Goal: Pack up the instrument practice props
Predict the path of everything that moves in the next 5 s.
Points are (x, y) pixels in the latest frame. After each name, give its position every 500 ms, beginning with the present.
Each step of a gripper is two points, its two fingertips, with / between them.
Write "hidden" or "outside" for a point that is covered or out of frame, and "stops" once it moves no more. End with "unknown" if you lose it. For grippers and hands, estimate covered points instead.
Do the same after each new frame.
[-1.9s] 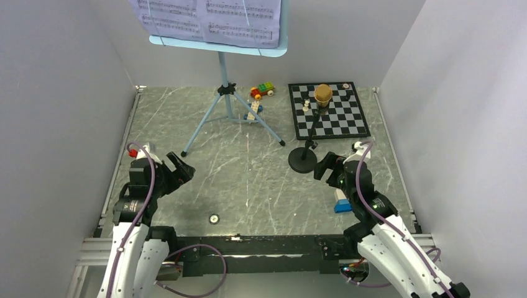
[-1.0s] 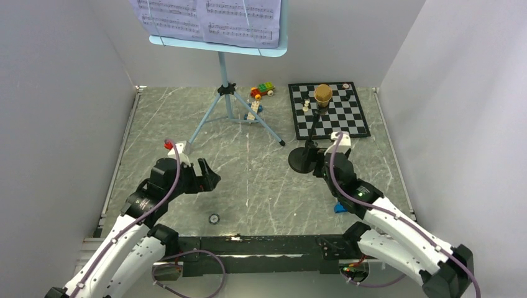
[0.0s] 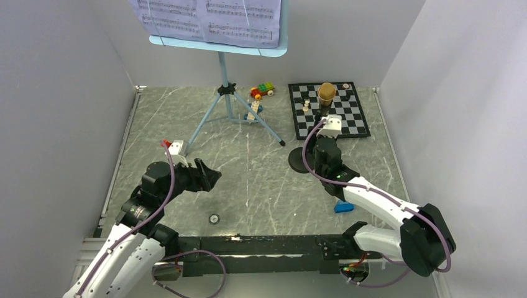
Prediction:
gold microphone: (326, 95) (325, 97) (312, 110) (276, 126) (256, 128) (252, 126) (258, 124) (253, 131) stops
black microphone stand with round base: (307, 148) (308, 150) (299, 164) (275, 179) (260, 179) (253, 178) stops
robot's left gripper: (203, 171)/(220, 173) (202, 171)/(220, 173) (202, 170)/(220, 173) (199, 163)/(216, 169) (198, 161)/(215, 167) (195, 160)/(213, 166) (196, 160)/(214, 165) (196, 160)/(214, 165) (189, 156)/(211, 161) (215, 158)/(233, 172) (233, 155)/(252, 171)
robot's right gripper: (311, 132)/(324, 133) (312, 131)/(314, 131) (301, 146)/(304, 145) (274, 163)/(277, 161) (245, 168)/(248, 166) (251, 160)/(254, 159) (253, 161)/(256, 160) (246, 166)/(265, 162) (255, 176)/(278, 168) (281, 180)/(302, 174) (274, 186)/(293, 177)

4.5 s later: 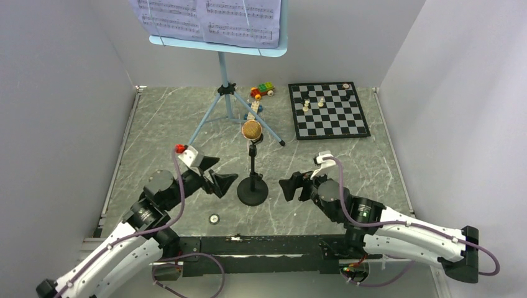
gold microphone: (253, 132) (253, 132) (253, 132) (249, 129) (247, 137) (243, 136) (238, 134) (236, 133) (233, 133) stops
black microphone stand with round base: (253, 180) (253, 180) (253, 180) (252, 179) (248, 179) (245, 178) (244, 178) stops
robot's left gripper: (219, 159)/(237, 174) (233, 154)/(252, 169) (244, 149)/(260, 162) (252, 152)/(256, 156) (251, 158)/(253, 161) (247, 157)/(249, 160) (244, 155)/(247, 158) (243, 155)/(245, 157) (240, 155)/(242, 157) stops
robot's right gripper: (281, 180)/(302, 174) (273, 186)/(293, 178) (273, 186)/(292, 178) (269, 189)/(287, 179) (263, 179)/(279, 172) (251, 184)/(263, 178) (246, 176)/(253, 172) (246, 175)/(247, 175) (245, 174)/(246, 173) (244, 175)/(246, 172) (248, 172)/(265, 159)

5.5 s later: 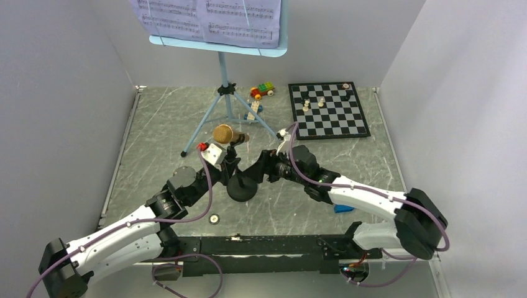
gold microphone: (228, 135) (226, 137) (226, 137) (228, 135) (229, 136) (229, 136) (230, 136) (231, 135) (233, 133) (240, 128) (246, 122)
robot's left gripper: (237, 156)/(240, 158) (236, 156)/(238, 158) (236, 157)/(239, 159) (237, 156)/(240, 158) (238, 156)/(241, 158) (238, 157)/(240, 158) (238, 157)/(241, 159) (240, 155)/(242, 157) (242, 155)/(244, 157) (245, 153)/(247, 155) (248, 151)/(251, 153)
robot's right gripper: (244, 171)/(258, 168) (237, 174)/(242, 178) (238, 174)/(241, 177) (239, 176)/(243, 175) (240, 172)/(247, 172) (239, 175)/(244, 176) (241, 178)/(244, 178) (243, 177)/(247, 174) (244, 177)/(252, 171) (254, 174)/(274, 163) (261, 177)/(280, 168)

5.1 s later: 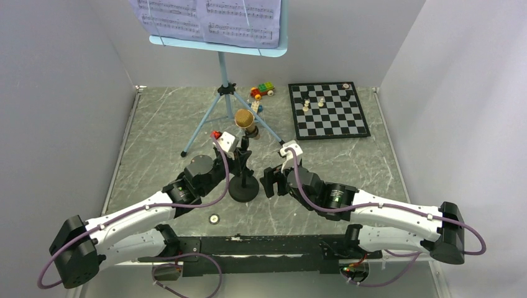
gold microphone: (246, 122) (238, 128) (236, 128) (235, 129) (239, 127) (244, 124) (242, 140) (240, 156) (248, 161) stops
black microphone stand with round base: (244, 176) (243, 177) (243, 177) (242, 177) (244, 177) (246, 177) (247, 184) (247, 192) stops
robot's left gripper: (248, 151)/(251, 153) (245, 154)/(247, 156) (243, 155)/(246, 157) (243, 155)/(245, 157) (245, 155)/(247, 156) (248, 154)/(251, 155) (252, 168)/(254, 169) (247, 176)/(250, 179) (236, 176)/(250, 186) (230, 171)/(248, 187) (237, 163)/(255, 178)
robot's right gripper: (261, 178)/(280, 169) (255, 180)/(272, 172) (243, 178)/(253, 172) (246, 175)/(248, 174) (248, 176)/(255, 170) (262, 175)/(282, 165) (269, 179)/(288, 170) (269, 179)/(288, 171) stops

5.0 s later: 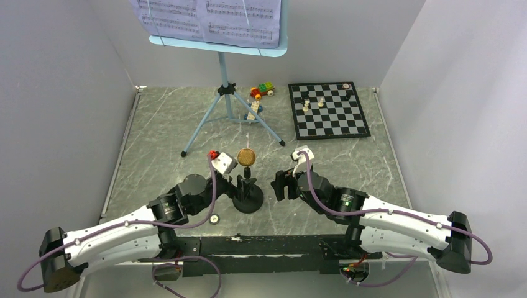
gold microphone: (246, 157) (247, 154) (245, 155) (243, 160) (242, 163) (241, 165) (243, 163) (244, 161) (254, 154) (279, 139) (296, 146)
robot's left gripper: (237, 163)/(255, 178) (247, 164)/(252, 168) (243, 168)/(245, 170) (245, 173)/(247, 176) (244, 175)/(247, 177) (244, 176)/(247, 178) (246, 176)/(249, 178) (246, 175)/(249, 178) (247, 176)/(250, 178) (248, 176)/(251, 179) (234, 173)/(252, 186)
robot's right gripper: (272, 182)/(291, 174) (272, 182)/(291, 174) (271, 184)/(289, 176) (266, 186)/(283, 177) (260, 177)/(276, 163) (248, 176)/(261, 157) (238, 168)/(251, 149) (237, 161)/(244, 152) (243, 158)/(251, 149) (274, 136)/(285, 130) (289, 142)/(300, 138)

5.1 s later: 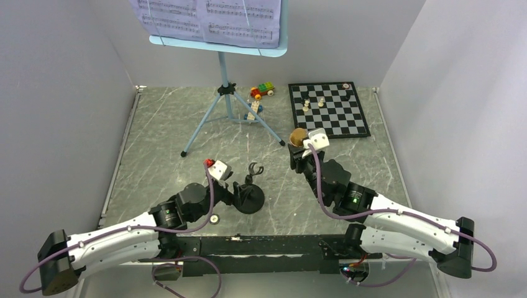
gold microphone: (297, 147) (293, 161) (271, 162) (249, 171) (227, 163) (161, 154) (151, 162) (146, 163) (147, 166) stops
robot's left gripper: (233, 173)/(251, 185) (220, 170)/(241, 181) (238, 163)/(250, 188) (255, 169)/(261, 188) (233, 165)/(239, 171) (157, 159)/(165, 155) (149, 163)/(155, 158) (145, 168)/(151, 163) (144, 172)/(152, 167) (138, 175)/(157, 161) (164, 144)/(186, 135)
robot's right gripper: (289, 143)/(301, 139) (287, 158)/(297, 154) (262, 161)/(269, 153) (240, 170)/(245, 161) (246, 165)/(262, 147) (269, 165)/(287, 151) (279, 168)/(298, 154) (284, 170)/(304, 156) (289, 170)/(311, 156) (291, 169)/(312, 156) (277, 174)/(298, 161)

